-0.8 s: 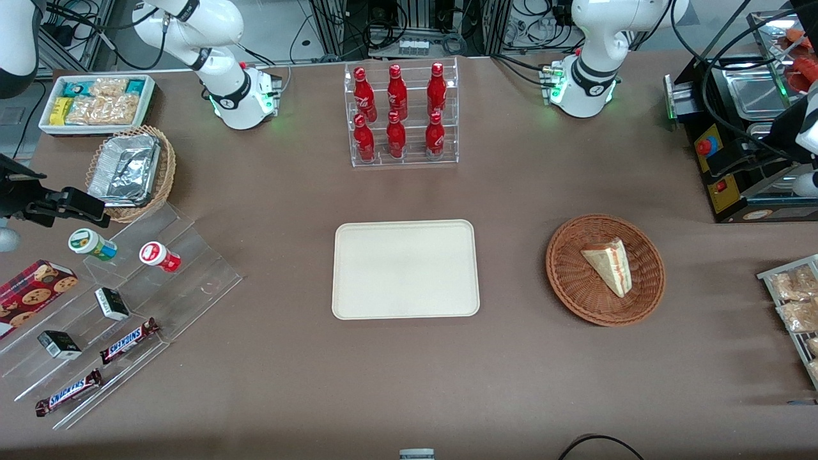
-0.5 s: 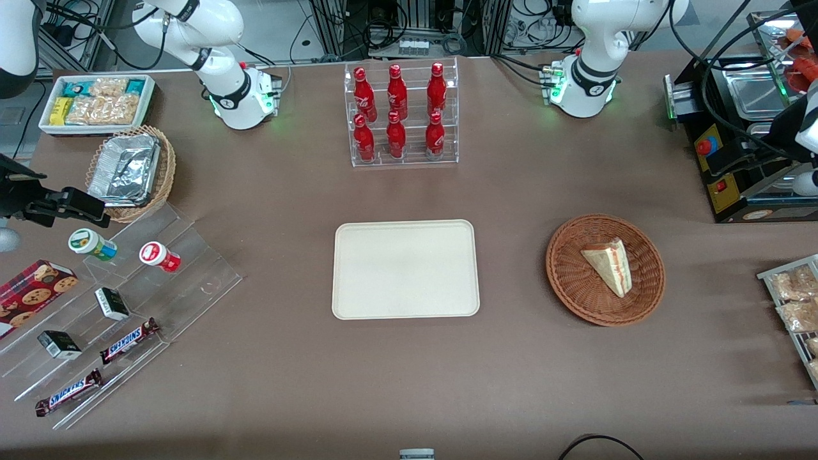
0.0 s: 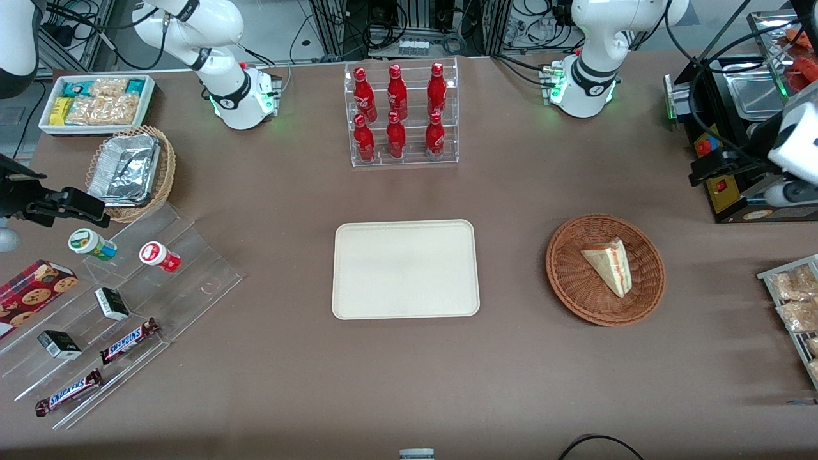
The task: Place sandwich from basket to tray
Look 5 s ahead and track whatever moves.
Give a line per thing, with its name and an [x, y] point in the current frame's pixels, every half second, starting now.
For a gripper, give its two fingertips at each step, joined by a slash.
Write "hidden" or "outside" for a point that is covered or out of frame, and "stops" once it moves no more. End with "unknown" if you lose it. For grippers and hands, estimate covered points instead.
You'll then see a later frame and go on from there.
triangular sandwich: [610, 266] [610, 266] [610, 266] [610, 266] [610, 266] [610, 266] [610, 266] [611, 263] [589, 261] [558, 259] [508, 255]
gripper: [692, 181]/[743, 174] [663, 204]/[708, 197] [642, 225]/[680, 213] [630, 238]/[663, 223] [616, 248]/[648, 234] [606, 255]/[638, 240] [600, 259]/[628, 246] [607, 254]/[617, 249] [602, 248]/[608, 246] [554, 238]/[560, 237] [506, 234]/[512, 234]

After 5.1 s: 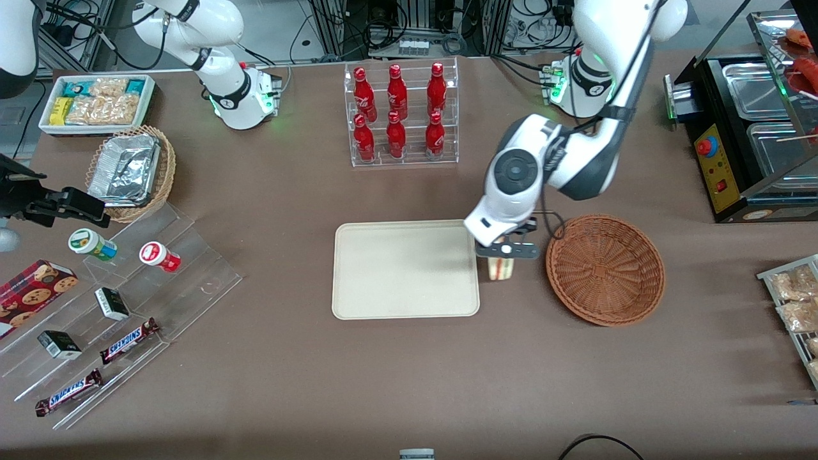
triangular sandwich: [500, 254] [464, 264] [443, 272] stops
gripper: [499, 234]/[505, 234] [457, 245]/[463, 246] [444, 258]/[450, 258] [440, 262]/[446, 262] [431, 261]/[453, 262] [423, 264]/[458, 264] [432, 274]/[469, 272] [489, 285]/[530, 278] [559, 270]/[604, 260] [633, 230]/[683, 220] [661, 189]/[711, 180]

